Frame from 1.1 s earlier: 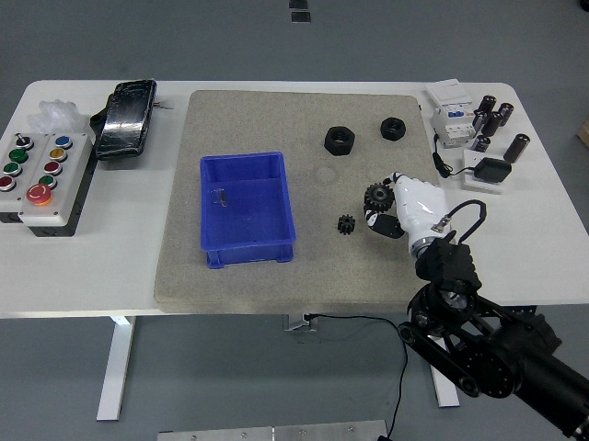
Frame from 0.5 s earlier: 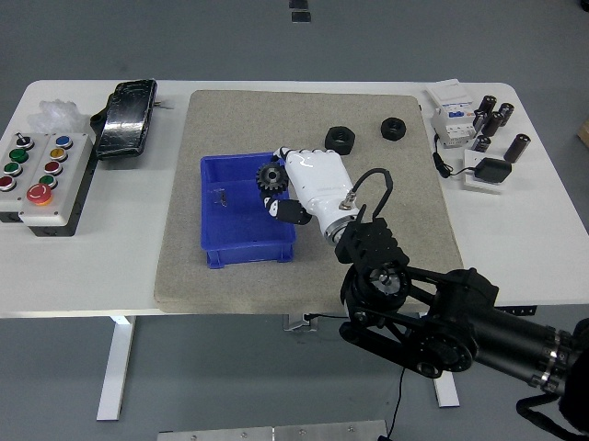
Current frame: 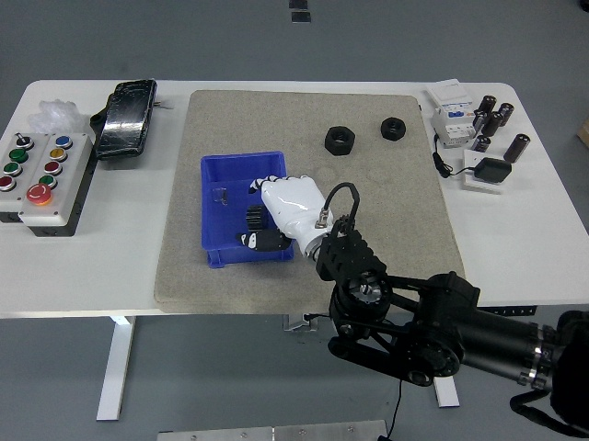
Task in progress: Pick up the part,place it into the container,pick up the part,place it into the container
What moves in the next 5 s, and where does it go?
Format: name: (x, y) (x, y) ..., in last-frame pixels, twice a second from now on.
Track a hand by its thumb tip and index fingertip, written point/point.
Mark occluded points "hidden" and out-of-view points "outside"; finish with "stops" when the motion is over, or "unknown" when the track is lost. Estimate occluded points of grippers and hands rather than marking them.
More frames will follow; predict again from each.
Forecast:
large black gear: (257, 218) (277, 220) (277, 221) (277, 221) (277, 221) (277, 221) hidden (277, 221) stops
small black gear: (346, 224) (346, 224) (346, 224) (347, 224) (341, 213) (313, 192) (247, 206) (239, 235) stops
white and black robot hand: (238, 237)/(250, 190) (301, 209)/(329, 159) (324, 230)/(354, 187) (329, 235)/(345, 201) (335, 223)/(339, 201) (309, 203)/(311, 179) (251, 206)/(247, 176) (285, 175)/(287, 134) (403, 130)/(422, 111) (467, 152)/(475, 122) (498, 145)/(495, 117)

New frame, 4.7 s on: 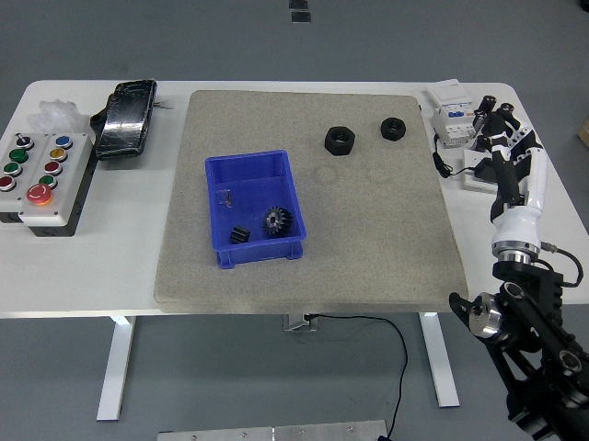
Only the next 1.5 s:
white and black robot hand: (495, 138)/(493, 114) (500, 150)/(496, 119) (470, 143)/(466, 116) (446, 138)/(443, 113)

